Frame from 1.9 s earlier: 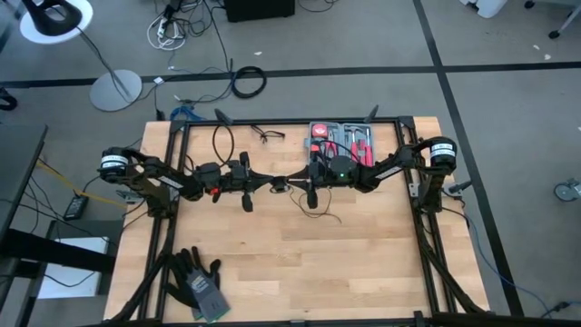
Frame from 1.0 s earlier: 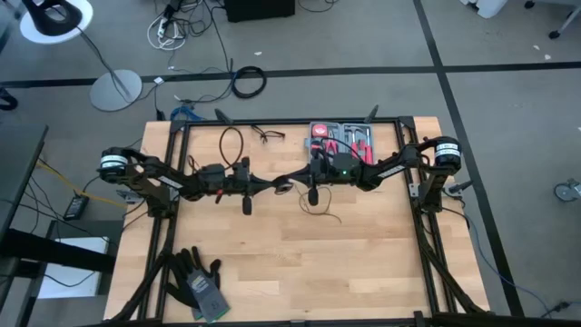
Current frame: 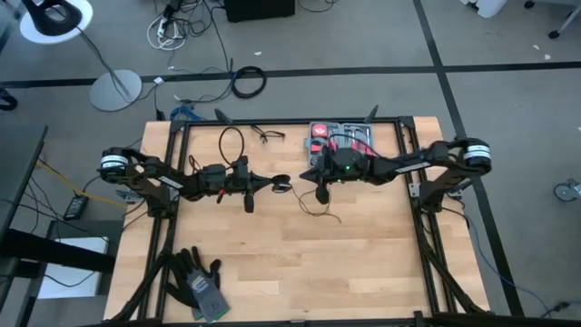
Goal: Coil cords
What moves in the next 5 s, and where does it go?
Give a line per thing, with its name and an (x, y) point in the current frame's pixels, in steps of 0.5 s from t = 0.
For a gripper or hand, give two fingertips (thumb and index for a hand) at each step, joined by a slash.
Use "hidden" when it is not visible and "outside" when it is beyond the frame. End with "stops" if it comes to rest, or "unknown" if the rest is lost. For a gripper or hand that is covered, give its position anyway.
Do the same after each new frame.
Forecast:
robot's right gripper: (300, 177)/(300, 176) (312, 185)/(313, 185) (294, 190)/(295, 187) (292, 191)/(293, 185) (292, 191)/(293, 188) (294, 190)/(294, 187) (293, 190)/(293, 188) stops

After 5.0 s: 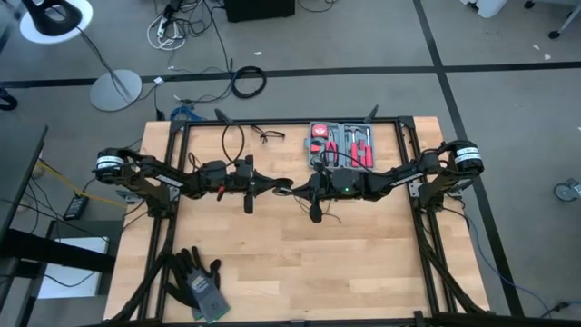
hand on the left: outside outside outside outside outside outside outside (125, 79)/(123, 87) (199, 75)/(196, 84) (296, 65)/(292, 73) (374, 62)/(370, 70)
robot's left gripper: (276, 182)/(276, 185) (276, 182)/(276, 182) (268, 173)/(268, 173) (265, 172)/(265, 172) (268, 175)/(268, 175) (271, 176)/(271, 176) (272, 177)/(272, 177) (272, 177)/(272, 177) (274, 179)/(274, 179) (281, 174)/(281, 174) (280, 182)/(280, 182)
robot's right gripper: (291, 191)/(291, 191) (292, 188)/(292, 186) (314, 183)/(315, 181) (325, 194)/(325, 193) (327, 196)/(327, 195) (322, 196)/(323, 195) (304, 205)/(306, 200) (305, 199)/(305, 199) (304, 184)/(304, 184) (280, 186)/(280, 186) (293, 177)/(294, 177)

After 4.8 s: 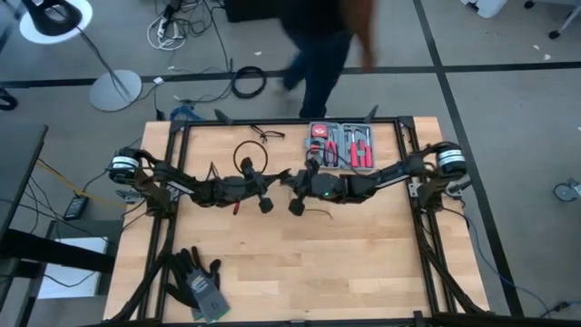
robot's left gripper: (278, 177)/(278, 177) (275, 179)/(275, 179) (263, 176)/(263, 176) (264, 174)/(264, 174) (265, 174)/(265, 174) (265, 174)/(265, 174) (272, 168)/(272, 168) (274, 172)/(274, 172) (274, 182)/(274, 182) stops
robot's right gripper: (283, 181)/(283, 181) (303, 183)/(305, 181) (320, 195)/(322, 192) (317, 184)/(320, 179) (297, 175)/(302, 168) (296, 169)/(296, 169) (275, 178)/(275, 178) (272, 183)/(272, 183) (290, 181)/(291, 179) (297, 190)/(298, 186) (286, 202)/(287, 198)

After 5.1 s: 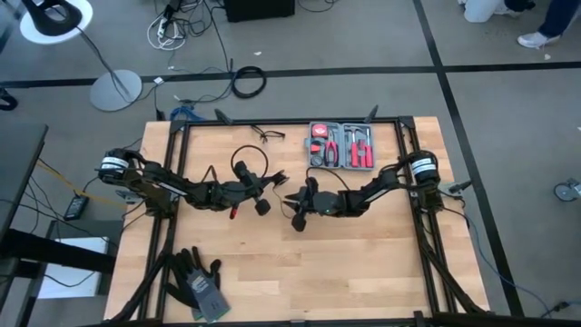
hand on the right: outside outside outside outside outside outside outside outside outside (458, 41)/(458, 50) (401, 36)/(404, 44)
robot's right gripper: (283, 202)/(285, 198) (282, 202)/(283, 198) (282, 198)/(282, 198) (278, 194)/(278, 194) (304, 173)/(304, 173) (282, 193)/(282, 193) (275, 191)/(275, 191) (277, 187)/(277, 187) (316, 184)/(316, 184) (308, 194)/(308, 194) (287, 203)/(291, 198)

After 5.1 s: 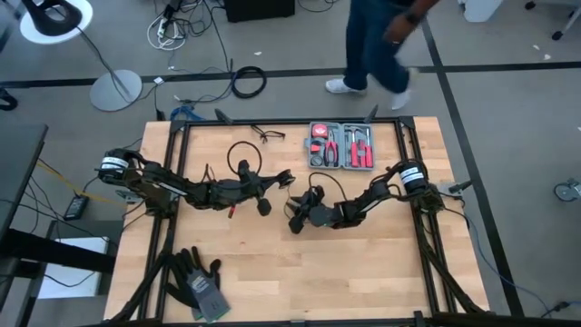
hand on the right: (384, 35)/(388, 42) (318, 64)/(320, 72) (190, 72)/(193, 80) (127, 73)/(131, 80) outside outside outside outside outside outside outside
robot's right gripper: (287, 204)/(291, 199) (286, 206)/(289, 203) (284, 209)/(286, 206) (282, 211)/(283, 208) (281, 208)/(283, 205) (279, 203)/(281, 200) (294, 201)/(295, 200) (297, 199)/(298, 198) (290, 203)/(292, 198) (296, 196)/(299, 192) (297, 194)/(299, 191)

